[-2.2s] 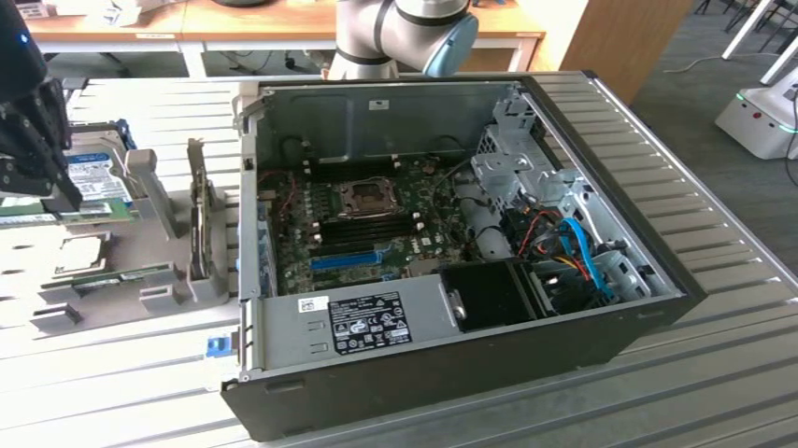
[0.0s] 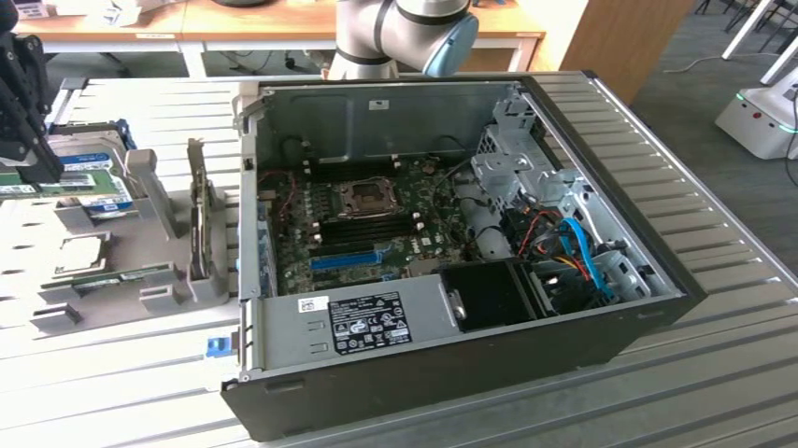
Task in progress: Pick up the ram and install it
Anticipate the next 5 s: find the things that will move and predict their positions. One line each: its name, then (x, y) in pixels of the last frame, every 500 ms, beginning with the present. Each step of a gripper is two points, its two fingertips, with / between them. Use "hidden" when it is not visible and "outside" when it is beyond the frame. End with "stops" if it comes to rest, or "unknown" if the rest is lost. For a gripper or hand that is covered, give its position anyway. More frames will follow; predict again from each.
green RAM stick: (30, 185) (30, 185) (26, 182) (24, 180) (24, 180) (24, 180) (29, 180) (36, 179) (47, 178) (58, 177) (70, 176)
black robot gripper: (41, 182)/(44, 175) (41, 182)/(44, 175) (38, 178)/(41, 172) (37, 176)/(39, 170) (36, 175)/(39, 169) (36, 175)/(39, 169) (42, 175)/(44, 169) (50, 174)/(52, 168) (62, 173)/(65, 167) (75, 173)/(77, 167) (87, 172)/(90, 166)

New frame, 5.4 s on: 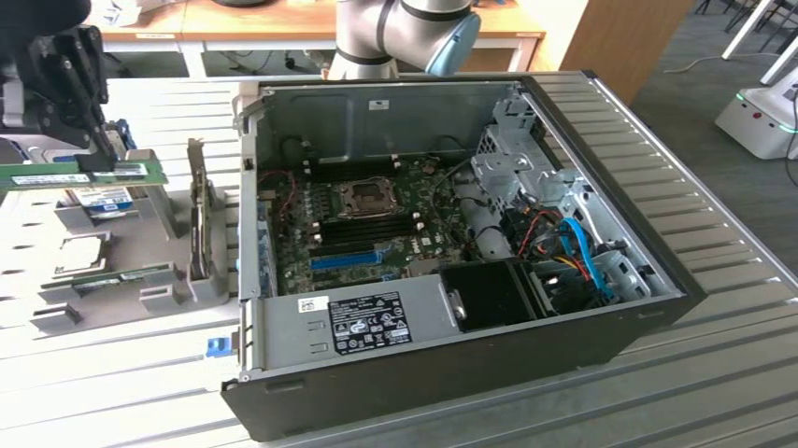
green RAM stick: (79, 175) (93, 174) (105, 173) (115, 172) (127, 171) (141, 170) (155, 168) (166, 167) (178, 166) (190, 165) (201, 164)
black robot gripper: (97, 172)/(100, 165) (112, 170)/(115, 164) (126, 169)/(128, 163) (137, 168)/(140, 162) (151, 167)/(153, 161) (166, 166)/(167, 160) (180, 164)/(181, 158) (192, 163)/(193, 157) (204, 163)/(205, 156) (216, 162)/(217, 155) (227, 161)/(228, 154)

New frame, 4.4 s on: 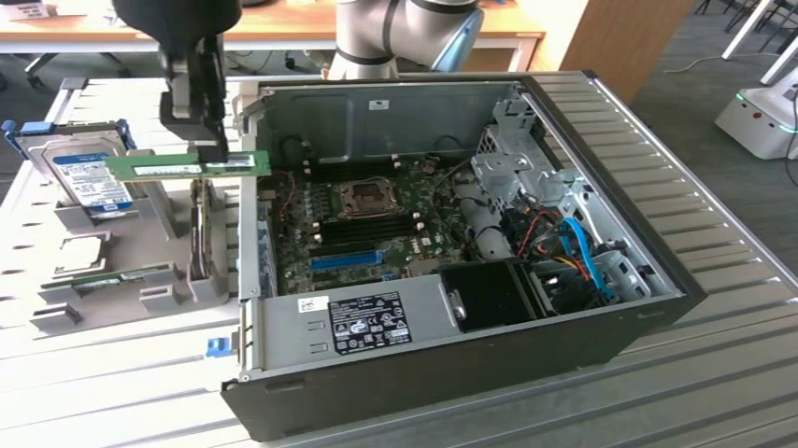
green RAM stick: (188, 165) (199, 165) (209, 164) (221, 163) (229, 163) (239, 162) (249, 161) (262, 161) (272, 160) (282, 159) (291, 158)
black robot gripper: (213, 162)/(214, 156) (225, 161)/(226, 155) (235, 160)/(236, 154) (246, 159)/(247, 153) (254, 158)/(256, 152) (264, 157)/(265, 151) (274, 156)/(276, 150) (287, 156)/(288, 149) (298, 155)/(298, 149) (308, 154)/(308, 148) (317, 154)/(317, 148)

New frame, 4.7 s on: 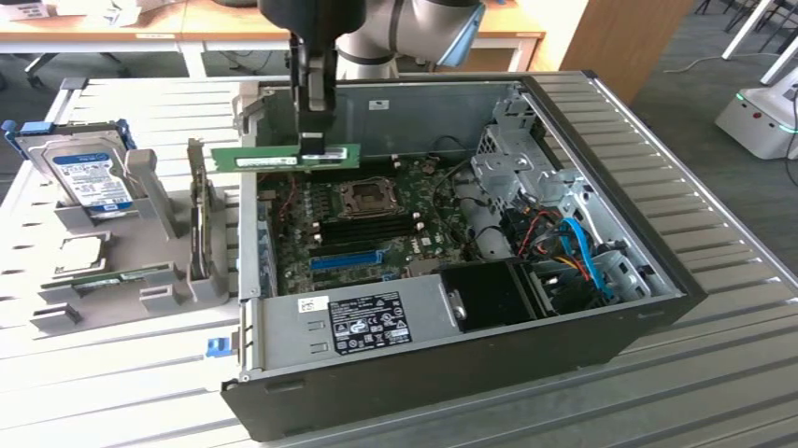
green RAM stick: (286, 158) (295, 157) (304, 157) (312, 156) (320, 156) (328, 156) (334, 155) (341, 154) (348, 154) stops
black robot gripper: (312, 154)/(312, 148) (321, 154)/(321, 147) (330, 153)/(330, 147) (338, 152)/(338, 146) (347, 151)/(347, 145) (355, 151)/(355, 144) (362, 150)/(362, 144) (369, 149)/(368, 144) (376, 149)/(375, 143) stops

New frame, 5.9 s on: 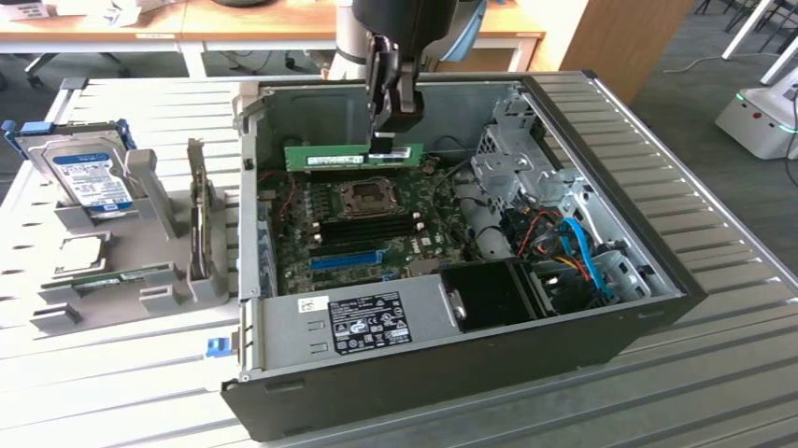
black robot gripper: (380, 153)/(379, 148) (380, 154)/(379, 149) (380, 155)/(379, 150) (381, 156)/(380, 151) (384, 156)/(383, 151) (387, 156)/(385, 151) (389, 156)/(387, 151) (390, 156)/(389, 151) (392, 156)/(390, 151) stops

